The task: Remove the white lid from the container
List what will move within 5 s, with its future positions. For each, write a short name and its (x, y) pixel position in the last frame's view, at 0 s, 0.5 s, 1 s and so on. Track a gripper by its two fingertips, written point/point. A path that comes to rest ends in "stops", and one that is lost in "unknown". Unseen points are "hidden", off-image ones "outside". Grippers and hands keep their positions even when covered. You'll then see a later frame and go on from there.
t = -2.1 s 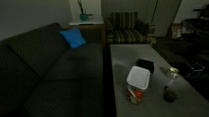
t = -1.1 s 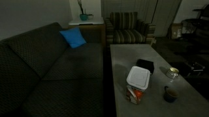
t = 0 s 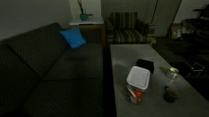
gripper: outside outside outside outside outside outside outside outside outside (207, 51)/outside (205, 47)/outside

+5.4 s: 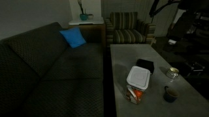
gripper: (169, 44)/(166, 50) (147, 56)/(142, 62) (140, 67)/(138, 69) (141, 71)/(141, 71) (141, 76)/(141, 76) (140, 75)/(140, 75) (140, 76)/(140, 76) (140, 76)/(140, 76) (141, 71)/(141, 71) (142, 66)/(140, 67) (147, 69)/(142, 74)

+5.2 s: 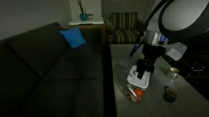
white lid: (138, 77) (138, 77) (138, 77) (138, 76) (138, 75) (137, 69) (143, 58) (161, 56) (173, 69) (171, 84) (166, 88)
gripper: (147, 71)/(140, 78) (142, 71)/(134, 77) (140, 71)/(132, 76) (139, 69)/(132, 74) (137, 69)/(132, 72) (137, 63)/(132, 66) (142, 49)/(136, 52) (164, 47)/(158, 49) (173, 63)/(167, 65) (172, 78)/(166, 81) (166, 80)/(160, 82)

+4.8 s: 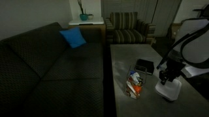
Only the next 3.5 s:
white lid: (169, 89) (163, 88) (157, 87) (153, 91) (152, 95) stops
gripper: (169, 81)/(163, 83) (162, 79)/(156, 80) (160, 78)/(154, 79) (151, 81)/(146, 83) (154, 83)/(148, 85) (156, 85)/(151, 88) (153, 79)/(150, 82) (159, 72)/(155, 76)

